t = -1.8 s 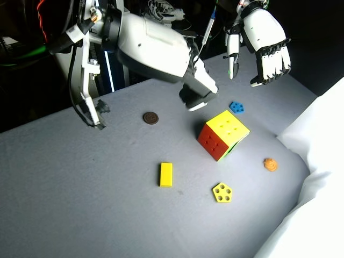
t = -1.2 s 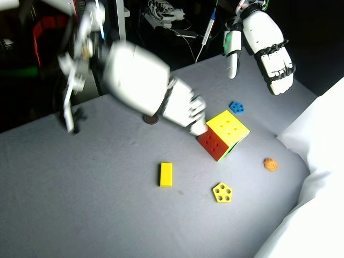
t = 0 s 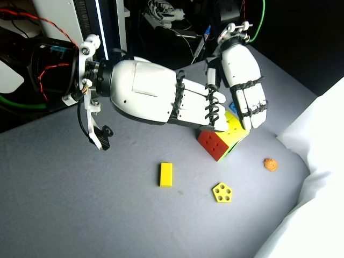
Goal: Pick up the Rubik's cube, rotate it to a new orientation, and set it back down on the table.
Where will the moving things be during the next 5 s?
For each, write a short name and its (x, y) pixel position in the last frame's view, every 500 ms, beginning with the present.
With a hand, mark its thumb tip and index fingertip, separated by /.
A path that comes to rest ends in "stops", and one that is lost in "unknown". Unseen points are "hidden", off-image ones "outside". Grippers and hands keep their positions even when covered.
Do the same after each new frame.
Rubik's cube: (224, 135) (224, 135) (224, 135) (225, 137) (227, 139) (228, 140) stops
left robot hand: (173, 90)/(225, 99) (173, 97)/(221, 110) (171, 99)/(217, 113) (171, 99)/(216, 112) stops
right robot hand: (212, 106)/(247, 129) (212, 111)/(243, 136) (214, 115)/(245, 145) (216, 117)/(246, 148) (219, 121)/(251, 150) (220, 123)/(252, 151) (220, 123)/(251, 152) (220, 124)/(252, 155) (220, 125)/(253, 157) stops

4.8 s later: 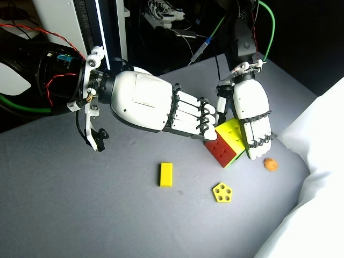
Rubik's cube: (229, 142) (228, 142) (228, 142) (225, 139) (221, 127) (222, 123) (221, 121) (221, 121) (221, 120) (223, 120) (224, 120)
left robot hand: (170, 99)/(215, 111) (171, 99)/(215, 110) (171, 98)/(216, 110) (171, 96)/(218, 108) (168, 92)/(219, 103) (167, 92)/(216, 105) (167, 96)/(211, 106) (170, 97)/(212, 106) (174, 97)/(214, 105) (176, 98)/(215, 105) (175, 100)/(212, 106)
right robot hand: (219, 126)/(252, 159) (218, 126)/(252, 157) (218, 125)/(252, 156) (216, 119)/(248, 152) (213, 103)/(243, 144) (211, 100)/(245, 138) (210, 100)/(244, 137) (210, 100)/(244, 136) (210, 100)/(244, 136) (211, 100)/(245, 135) (212, 101)/(248, 135)

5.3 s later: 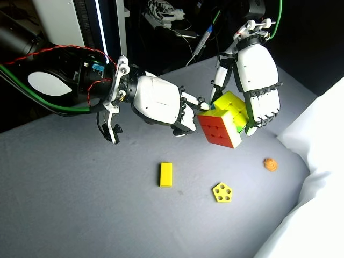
Rubik's cube: (225, 119) (227, 119) (228, 119) (229, 120) (225, 120) (221, 120) (217, 123) (213, 125) (209, 127) stops
left robot hand: (174, 101)/(209, 108) (177, 104)/(210, 110) (178, 105)/(210, 111) (177, 111)/(206, 119) (169, 104)/(197, 113) (171, 85)/(205, 83) (173, 89)/(211, 91) (176, 93)/(216, 100) (177, 97)/(220, 107) stops
right robot hand: (212, 102)/(249, 134) (215, 104)/(252, 134) (215, 104)/(253, 134) (216, 104)/(255, 134) (213, 102)/(250, 134) (210, 102)/(246, 135) (207, 105)/(239, 137) (204, 107)/(233, 138) (202, 109)/(228, 139) (202, 110)/(231, 140) (197, 106)/(234, 141)

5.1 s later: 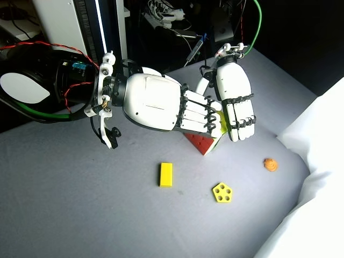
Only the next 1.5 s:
left robot hand: (178, 97)/(221, 107) (178, 97)/(222, 107) (178, 98)/(213, 107) (178, 98)/(206, 107)
right robot hand: (196, 105)/(234, 141) (193, 98)/(242, 132) (195, 91)/(231, 122) (196, 85)/(223, 114)

